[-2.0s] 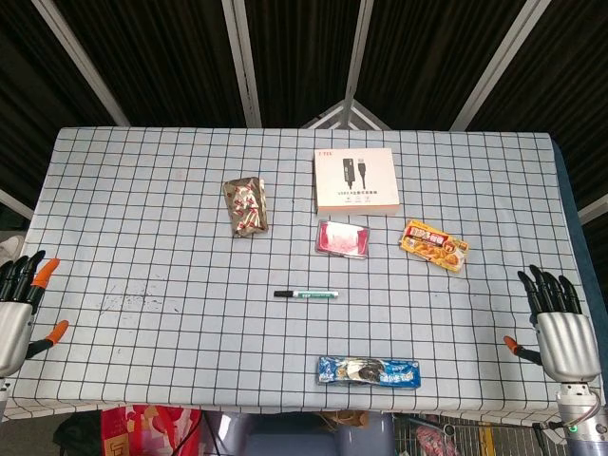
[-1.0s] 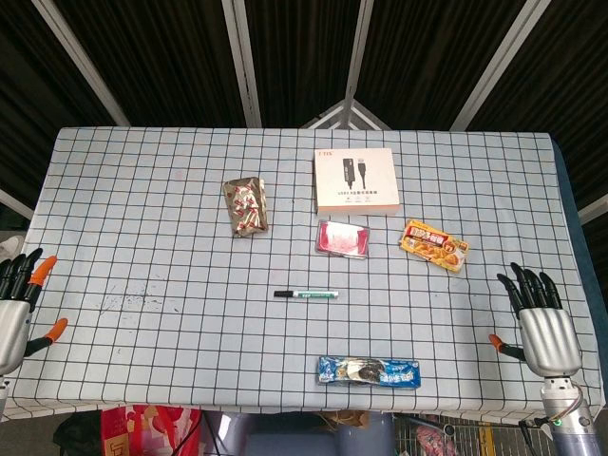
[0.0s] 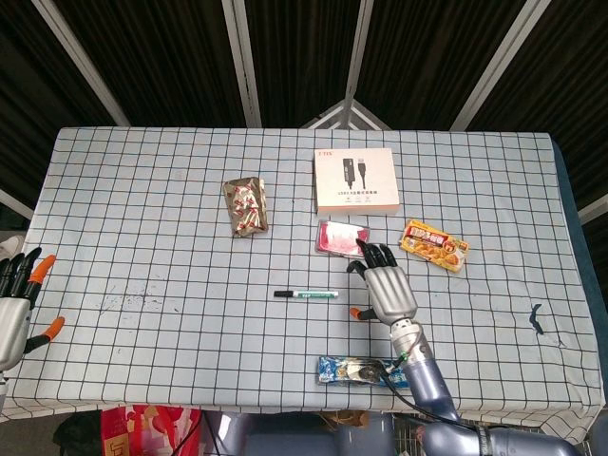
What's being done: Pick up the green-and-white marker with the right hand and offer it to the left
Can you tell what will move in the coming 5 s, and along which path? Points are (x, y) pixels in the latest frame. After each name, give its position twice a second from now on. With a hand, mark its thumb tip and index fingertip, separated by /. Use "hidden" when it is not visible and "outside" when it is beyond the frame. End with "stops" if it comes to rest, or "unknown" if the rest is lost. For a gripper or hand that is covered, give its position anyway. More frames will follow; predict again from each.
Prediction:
left robot hand: (63, 318)/(53, 256) (57, 314)/(47, 253) (51, 313)/(40, 252) (52, 312)/(42, 252) (59, 311)/(51, 251) (64, 310)/(56, 251) (67, 310)/(60, 250) (65, 310)/(57, 250) (65, 310)/(57, 250) (67, 309)/(61, 249) (88, 306)/(85, 252)
right robot hand: (351, 309)/(349, 271) (314, 306)/(313, 280) (307, 300)/(305, 282) (316, 294)/(315, 281) (321, 296)/(320, 283) (321, 298)/(320, 286) (322, 297)/(321, 288) (320, 298)/(320, 290) (319, 298)/(319, 290) (315, 299)/(315, 290) (320, 289)/(320, 279)

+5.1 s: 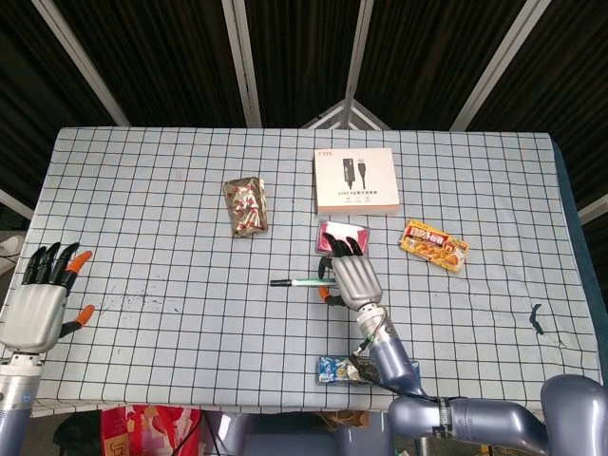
green-and-white marker: (313, 282) (301, 280) (287, 281) (289, 279) (286, 281) (287, 281) (288, 281) (289, 281) (289, 280) (298, 281) (313, 283)
black marker cap: (280, 283) (266, 282) (250, 283) (252, 281) (248, 283) (249, 282) (250, 283) (251, 284) (249, 284) (230, 285) (204, 287)
left robot hand: (92, 306)/(90, 253) (201, 305)/(208, 266) (238, 306)/(247, 275) (234, 298)/(238, 271) (237, 292)/(238, 273) (244, 292)/(247, 276) (245, 289)/(247, 277) (246, 287)/(247, 279) (246, 287)/(246, 279) (228, 288)/(227, 280) (202, 291)/(200, 282)
right robot hand: (321, 287)/(321, 277) (311, 285)/(311, 275) (296, 286)/(296, 276) (298, 284)/(298, 274) (295, 286)/(295, 276) (295, 286)/(295, 276) (297, 286)/(297, 276) (298, 286)/(298, 276) (299, 285)/(299, 275) (310, 285)/(310, 275) (325, 288)/(325, 279)

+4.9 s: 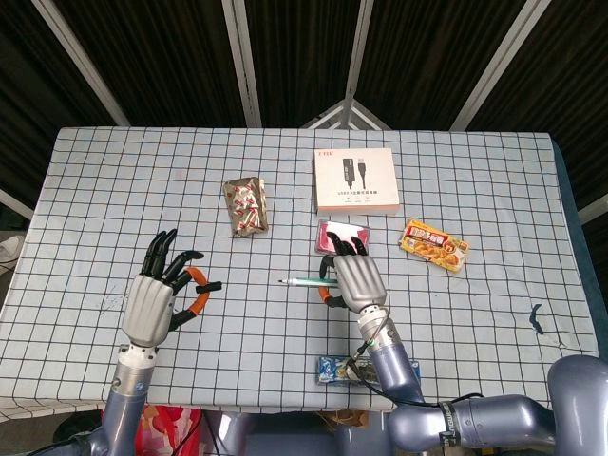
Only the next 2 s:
green-and-white marker: (310, 282) (327, 288) (329, 289) (331, 292) (341, 297)
black marker cap: (208, 287) (189, 286) (205, 285) stops
left robot hand: (206, 292)/(204, 282) (186, 291)/(184, 281) (227, 294)/(229, 281) (226, 292)/(231, 250) (204, 289)/(210, 245)
right robot hand: (322, 287)/(322, 277) (339, 292)/(339, 283) (341, 294)/(341, 285) (344, 295)/(341, 286) (350, 290)/(343, 280)

